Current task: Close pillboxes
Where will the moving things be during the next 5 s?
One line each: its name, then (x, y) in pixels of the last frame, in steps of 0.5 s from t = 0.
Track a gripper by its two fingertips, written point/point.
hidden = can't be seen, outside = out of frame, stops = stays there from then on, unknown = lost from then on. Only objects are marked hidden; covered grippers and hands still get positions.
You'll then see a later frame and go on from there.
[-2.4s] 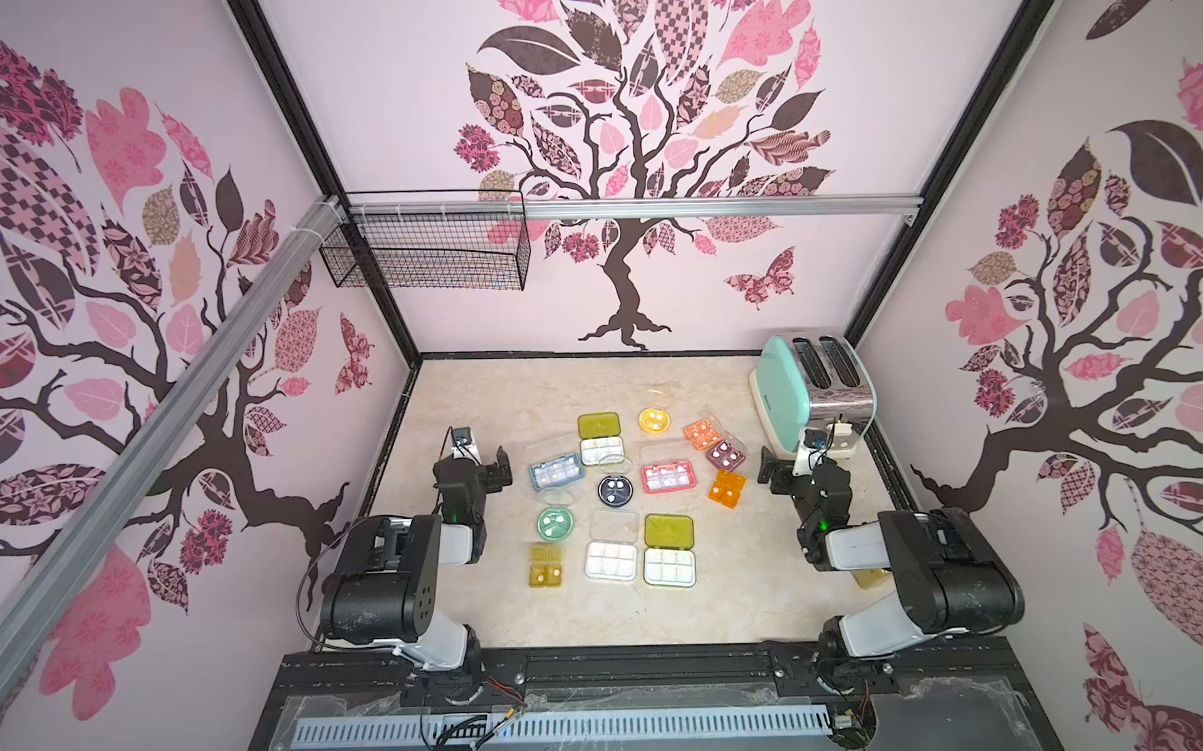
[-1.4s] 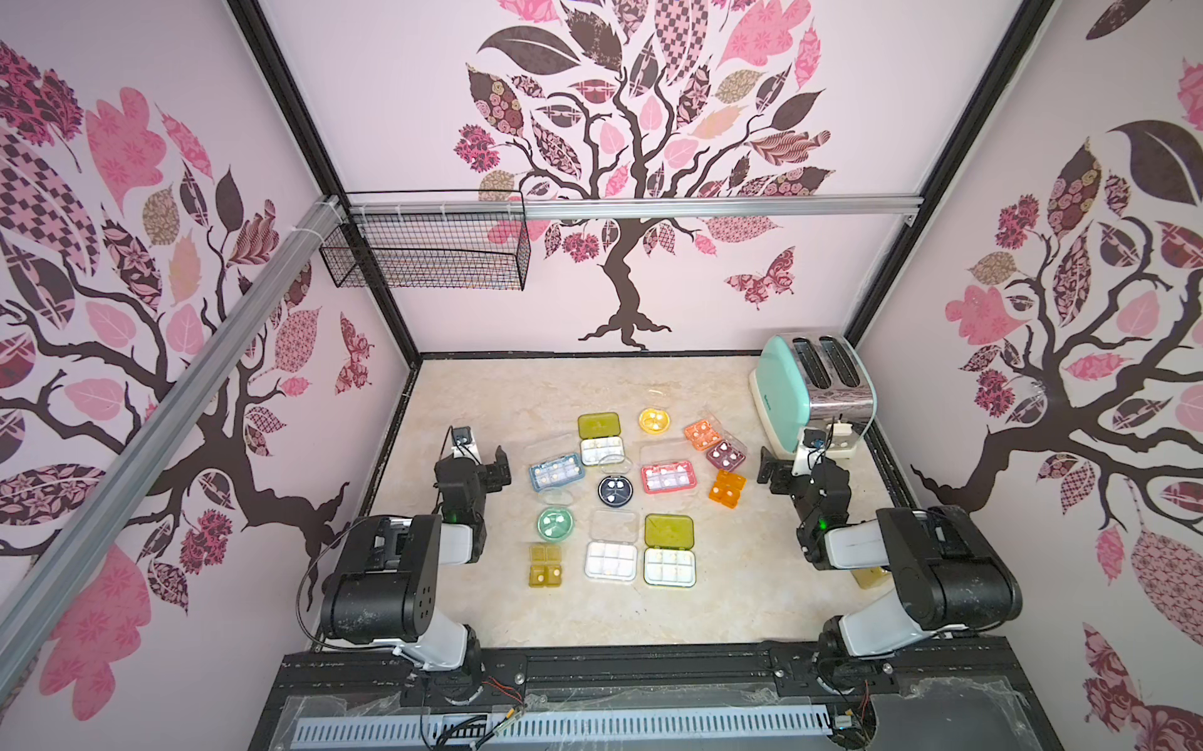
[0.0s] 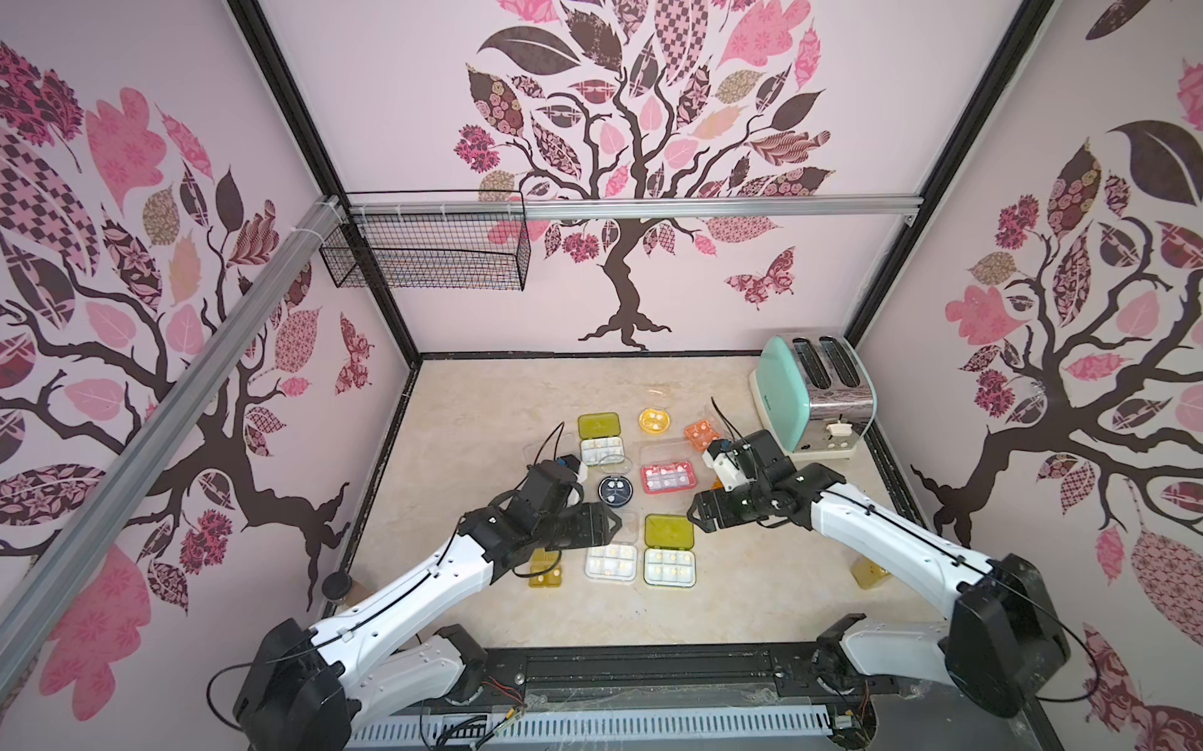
robot's left gripper: (592, 527)/(620, 524) (621, 567)/(643, 561) (633, 583)/(652, 578) (642, 588)/(659, 584) (648, 585)/(663, 581) (648, 580)/(663, 577) (648, 578)/(662, 574) (648, 575)/(661, 572) (648, 572)/(662, 568) (643, 573)/(658, 570) (647, 586)/(659, 584)
robot's right gripper: (688, 516)/(721, 506) (671, 510)/(693, 500) (666, 514)/(690, 504) (663, 514)/(687, 504) (661, 515)/(684, 505) (663, 515)/(686, 505) (666, 514)/(689, 503) stops

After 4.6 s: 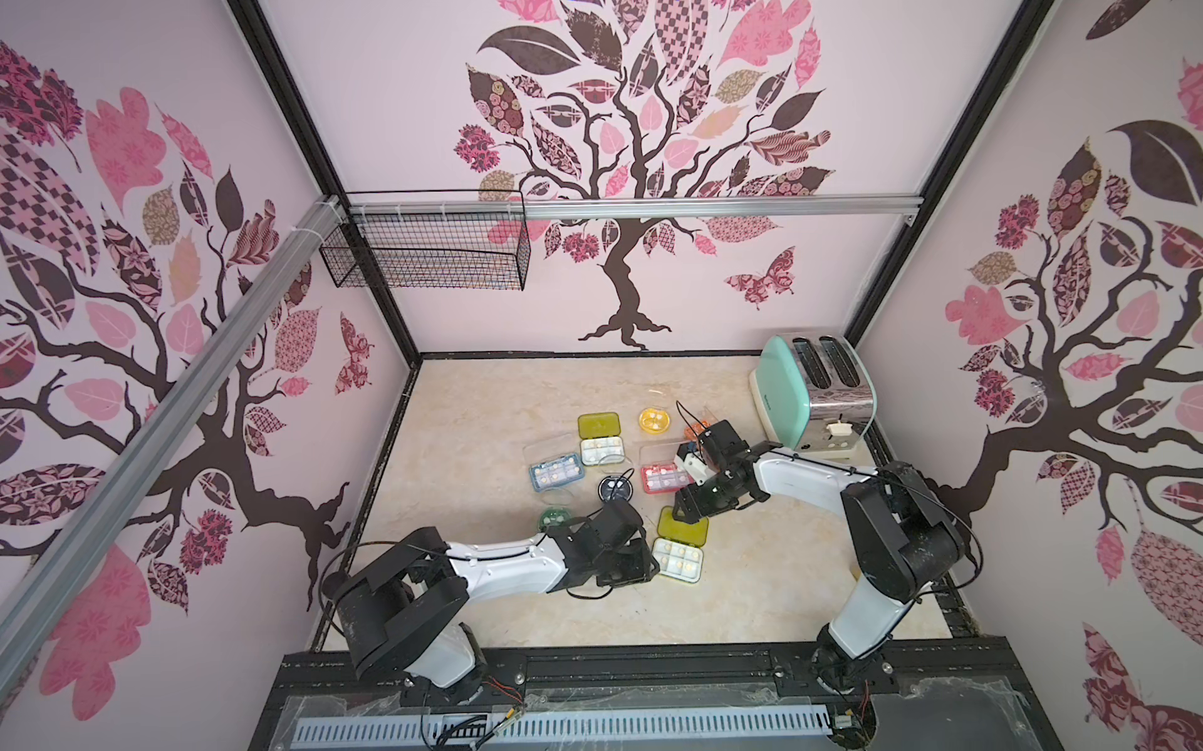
robot's left gripper: (644, 574)/(658, 570) (647, 590)/(659, 589) (661, 584)/(671, 582) (662, 583)/(671, 581) (663, 583)/(672, 581) (663, 582)/(672, 580) (664, 575)/(673, 573) (649, 570)/(660, 568) (636, 539)/(656, 538) stops
robot's right gripper: (673, 516)/(696, 506) (673, 516)/(695, 507) (671, 517)/(693, 509) (671, 520)/(691, 511) (673, 518)/(693, 509) (672, 517)/(691, 508) (675, 526)/(693, 518) (675, 533)/(691, 528) (691, 534)/(719, 534) (702, 566)/(724, 571) (692, 563)/(711, 568)

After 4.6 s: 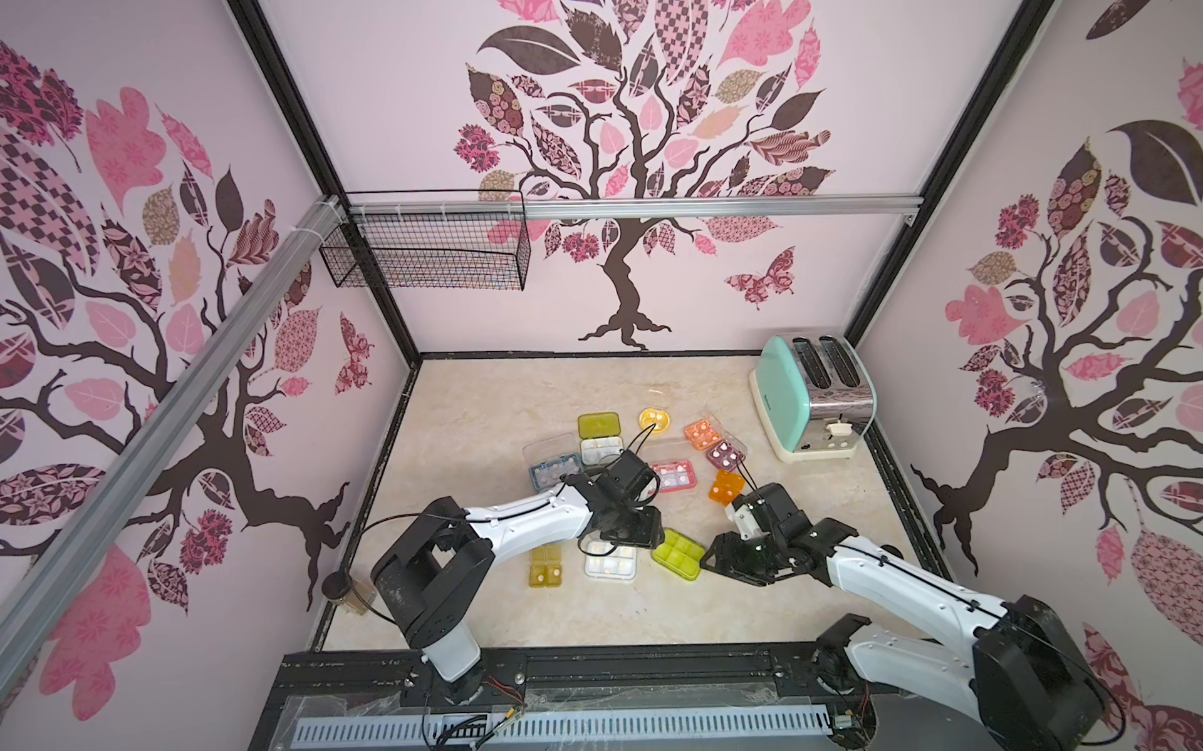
robot's left gripper: (642, 538)/(663, 540) (643, 544)/(664, 546) (649, 545)/(669, 547) (653, 550)/(669, 552) (654, 550)/(670, 552) (669, 560)/(685, 562) (649, 518)/(669, 520) (594, 551)/(615, 554) (581, 587)/(600, 589) (590, 588)/(607, 589) (591, 587)/(608, 589)
robot's right gripper: (699, 565)/(721, 571) (692, 565)/(711, 570) (691, 569)/(708, 573) (692, 568)/(707, 572) (691, 565)/(705, 567) (696, 527)/(712, 528) (698, 512)/(717, 510) (652, 505)/(668, 498) (628, 500)/(647, 490) (622, 506)/(641, 498) (620, 509)/(638, 503)

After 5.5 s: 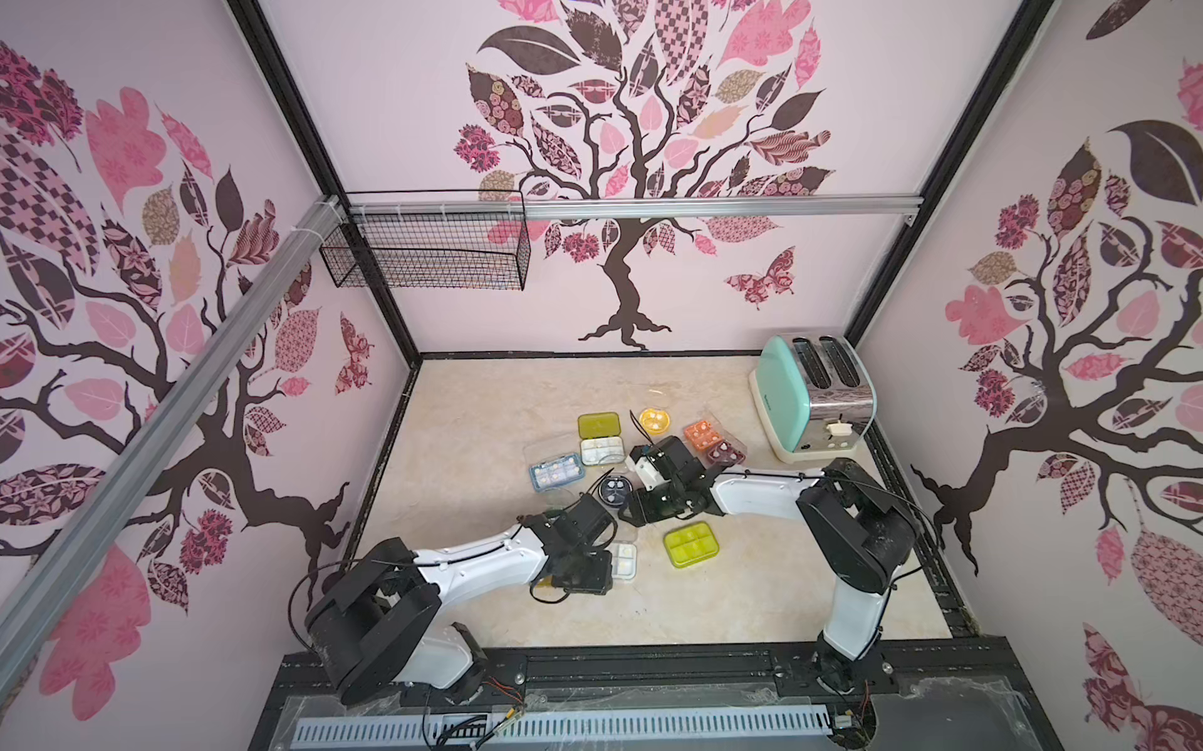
robot's left gripper: (594, 586)/(610, 587) (598, 583)/(614, 584) (601, 581)/(616, 582) (599, 574)/(613, 575) (598, 559)/(613, 560) (584, 548)/(607, 550) (579, 532)/(603, 534) (576, 537)/(601, 538) (587, 553)/(609, 553) stops
robot's right gripper: (617, 515)/(635, 508) (617, 516)/(633, 510) (615, 513)/(631, 507) (618, 524)/(632, 520) (613, 533)/(627, 528) (615, 541)/(631, 536) (625, 554)/(642, 554) (621, 555)/(640, 555) (629, 564)/(648, 563) (624, 550)/(642, 549) (624, 552)/(641, 551)

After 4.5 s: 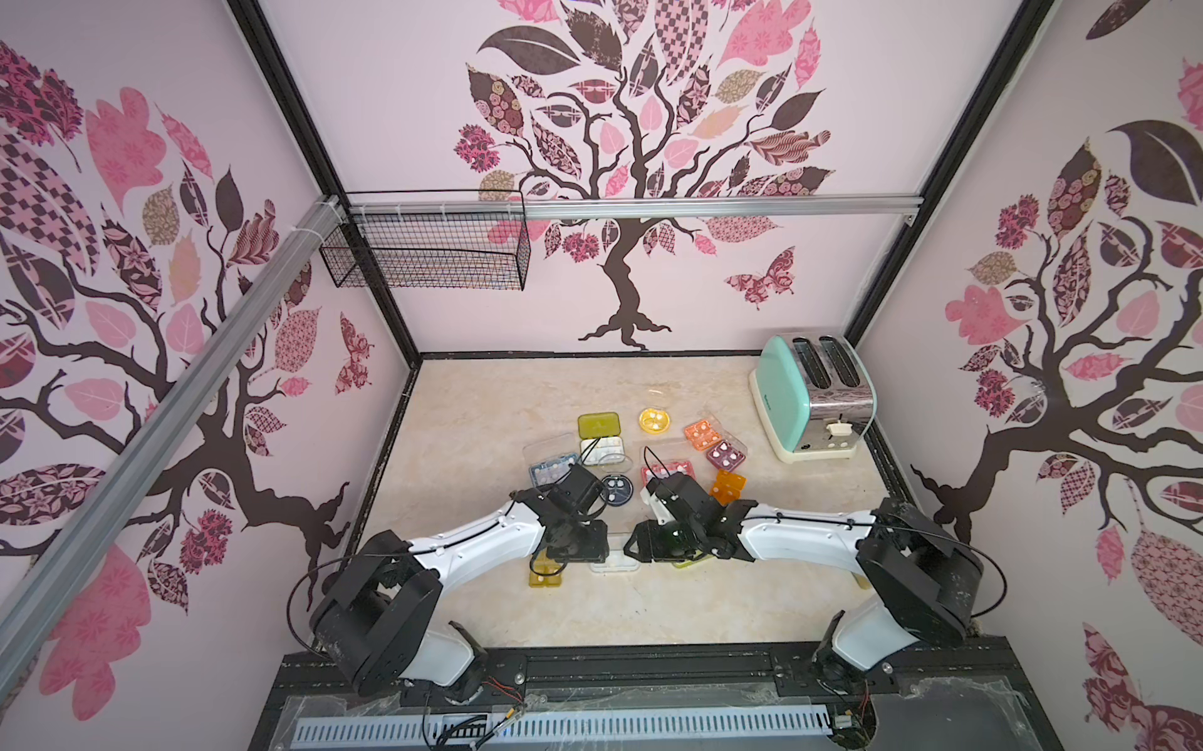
white pillbox with clear lid: (615, 552) (619, 551) (623, 551) (628, 550) (636, 550) (640, 550) (646, 552) stops
robot's left gripper: (584, 554)/(607, 554) (587, 559)/(608, 559) (594, 559)/(613, 559) (606, 554)/(625, 554) (610, 556)/(629, 556) (615, 558)/(633, 558) (622, 562)/(639, 563) (624, 569)/(643, 570) (595, 532)/(620, 536) (512, 565)/(537, 554) (521, 582)/(539, 571)
robot's right gripper: (623, 550)/(641, 549) (624, 552)/(641, 551) (627, 556)/(641, 554) (636, 545)/(654, 542) (675, 517)/(693, 516) (681, 525)/(709, 523) (690, 537)/(717, 535) (696, 544)/(725, 543) (687, 526)/(717, 524) (670, 518)/(699, 516) (668, 519)/(695, 517)

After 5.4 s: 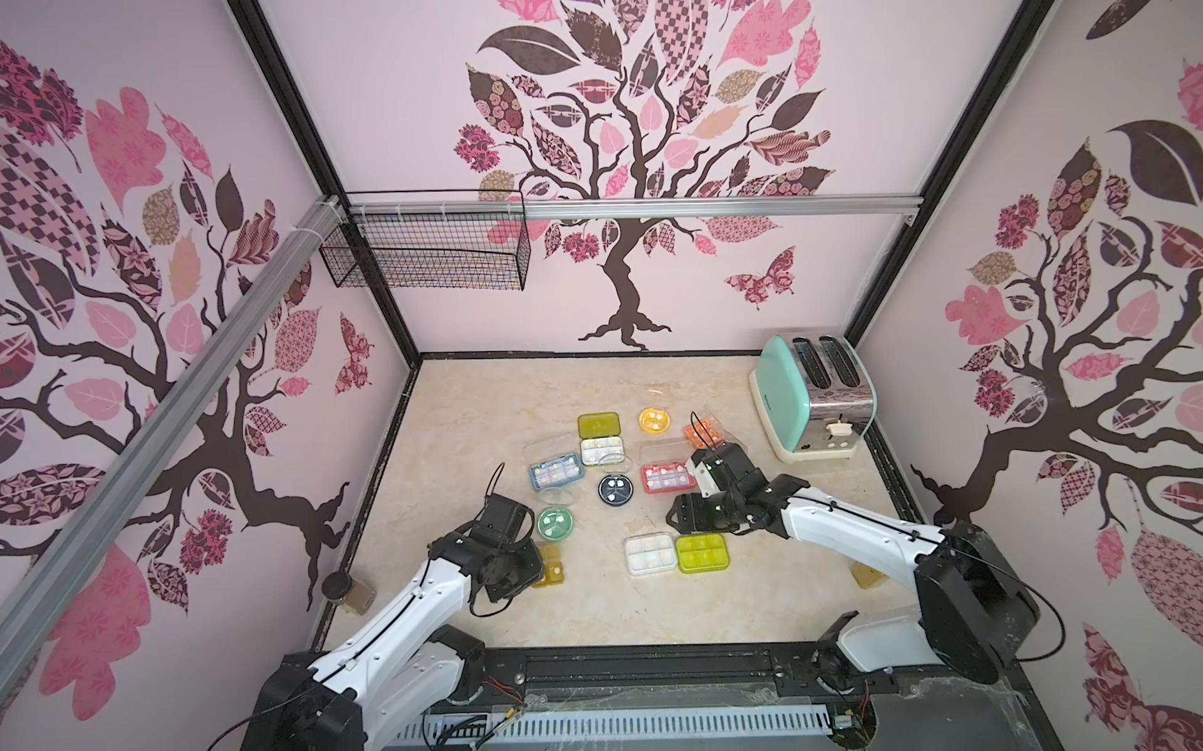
small amber square pillbox: (547, 563) (556, 558) (566, 553) (576, 549) (586, 551) (594, 548) stops
robot's left gripper: (530, 580)/(542, 572) (542, 582)/(548, 579) (555, 576)/(559, 575) (566, 562)/(569, 561) (576, 568)/(579, 567) (580, 566)/(585, 565) stops
robot's right gripper: (666, 519)/(694, 516) (665, 519)/(693, 516) (658, 521)/(683, 518) (627, 527)/(647, 524) (624, 525)/(640, 523) (614, 521)/(627, 520) (609, 519)/(620, 518) stops

